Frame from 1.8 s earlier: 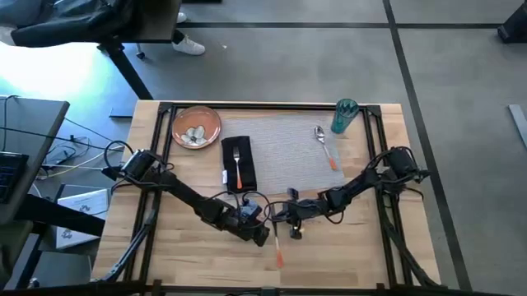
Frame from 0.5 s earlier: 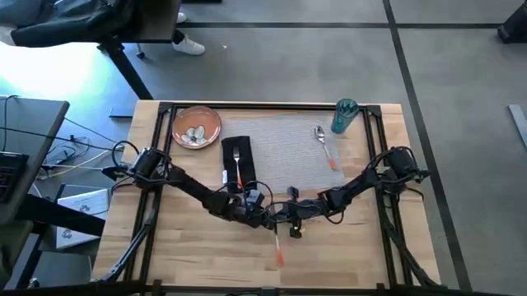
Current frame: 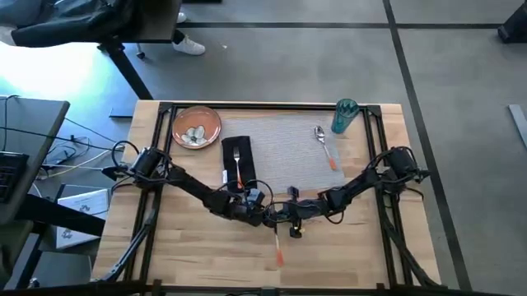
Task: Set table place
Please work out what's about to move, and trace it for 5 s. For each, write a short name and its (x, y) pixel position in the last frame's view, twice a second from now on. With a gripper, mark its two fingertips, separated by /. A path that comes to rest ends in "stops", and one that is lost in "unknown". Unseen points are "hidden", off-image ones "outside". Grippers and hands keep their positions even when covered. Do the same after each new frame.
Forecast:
orange-handled knife: (277, 236) (275, 236) (274, 235) (275, 234) (275, 234) (275, 234) (276, 234) (278, 234) (283, 234) (288, 233) (296, 225)
left gripper: (277, 215)/(273, 227) (279, 215)/(276, 228) (277, 215)/(273, 230) (271, 212)/(267, 228) (272, 208)/(267, 225) (277, 208)/(270, 226) (281, 210)/(274, 225) (281, 212)/(276, 223) (280, 214)/(277, 221) (281, 215)/(279, 219) (286, 212)/(284, 215)
right gripper: (271, 216)/(271, 220) (271, 215)/(271, 219) (271, 216)/(271, 219) (272, 217)/(272, 221) (272, 219)/(272, 222) (273, 218)/(273, 222) (273, 218)/(273, 221) (274, 215)/(273, 223) (276, 211)/(275, 224) (282, 208)/(279, 224) (299, 207)/(297, 217)

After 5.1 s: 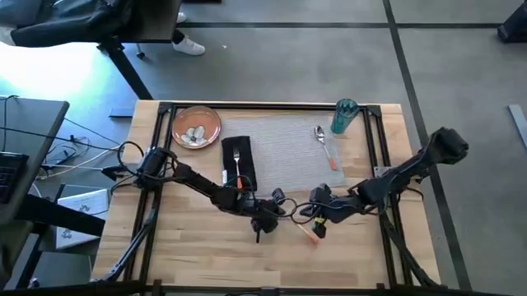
orange-handled knife: (297, 224) (301, 221) (303, 221) (302, 224) (306, 224) (306, 225) (306, 225) (302, 219) (301, 206) (299, 194) (306, 177)
left gripper: (287, 211)/(285, 215) (291, 212)/(290, 215) (294, 215)/(293, 218) (295, 220)/(293, 223) (296, 219)/(294, 222) (296, 219)/(294, 222) (296, 216)/(292, 224) (296, 212)/(287, 228) (284, 214)/(274, 231) (272, 216)/(261, 234) (269, 211)/(263, 225)
right gripper: (303, 207)/(301, 215) (310, 208)/(308, 221) (313, 211)/(312, 225) (311, 215)/(312, 228) (307, 220)/(309, 231) (307, 225)/(309, 230) (306, 225)/(308, 229) (304, 221)/(306, 225) (301, 208)/(302, 212) (298, 194)/(299, 198) (304, 178)/(306, 182)

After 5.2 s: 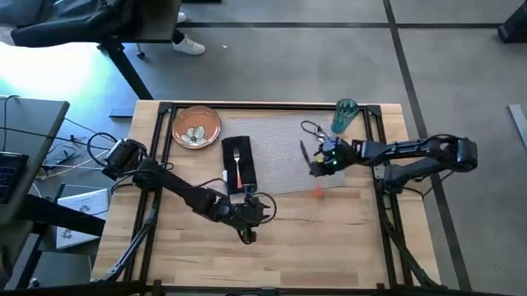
orange-handled knife: (310, 169) (316, 160) (315, 158) (316, 156) (315, 155) (315, 155) (315, 155) (315, 159) (315, 168) stops
orange-handled spoon: (326, 147) (326, 147) (326, 147) (327, 147) (327, 146) (327, 146) (327, 146) (327, 150) (328, 159) stops
left gripper: (271, 206)/(268, 219) (273, 206)/(272, 218) (273, 206)/(272, 218) (273, 206)/(272, 218) (268, 208)/(265, 221) (246, 216)/(239, 233) (240, 219)/(233, 237) (236, 219)/(229, 237) (234, 217)/(226, 236) (223, 185)/(217, 204) (219, 152)/(216, 168)
right gripper: (310, 171)/(311, 174) (314, 161)/(315, 164) (312, 159)/(314, 162) (312, 156)/(314, 160) (315, 153)/(320, 163) (327, 160)/(328, 176) (328, 173)/(330, 188) (326, 183)/(328, 197) (324, 194)/(327, 208) (324, 198)/(327, 211) (319, 193)/(323, 207)

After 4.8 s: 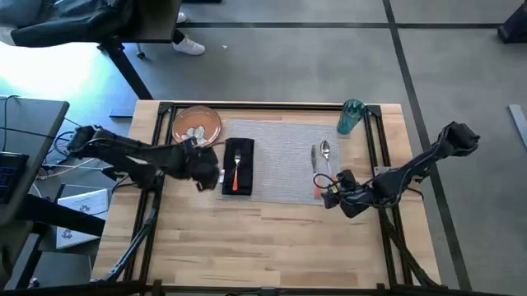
brown plate with flower: (197, 127) (197, 127) (197, 127) (197, 126) (212, 130) (231, 135) (254, 143) (279, 154) (281, 156) (286, 160) (288, 163)
orange-handled fork: (236, 169) (236, 169) (236, 169) (236, 169) (236, 169) (236, 169) (236, 169) (237, 168) (239, 169) (243, 174) (245, 177)
left gripper: (218, 159)/(215, 176) (219, 141)/(217, 156) (221, 136)/(220, 149) (217, 136)/(218, 142) (225, 143)/(225, 147) (235, 151)/(236, 154) (250, 161)/(251, 164) (272, 174)/(273, 177) (275, 175)/(276, 178) (280, 177)/(281, 183) (282, 179)/(281, 192)
right gripper: (322, 195)/(326, 208) (315, 191)/(318, 206) (310, 198)/(310, 212) (310, 200)/(310, 213) (308, 197)/(308, 207) (305, 194)/(307, 200) (304, 191)/(306, 194) stops

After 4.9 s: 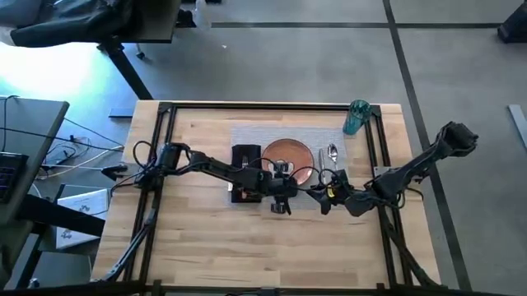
left gripper: (282, 178)/(282, 190) (274, 183)/(272, 197) (244, 186)/(243, 192) (226, 178)/(226, 180) (220, 176)/(220, 178) (217, 175)/(217, 176) (210, 173)/(210, 175) (207, 178)/(207, 179) (207, 176)/(207, 177) (208, 170)/(208, 172) (208, 170)/(208, 172)
right gripper: (306, 190)/(307, 192) (305, 188)/(306, 193) (303, 177)/(301, 185) (306, 173)/(306, 176) (321, 172)/(321, 174) (324, 173)/(324, 175) stops

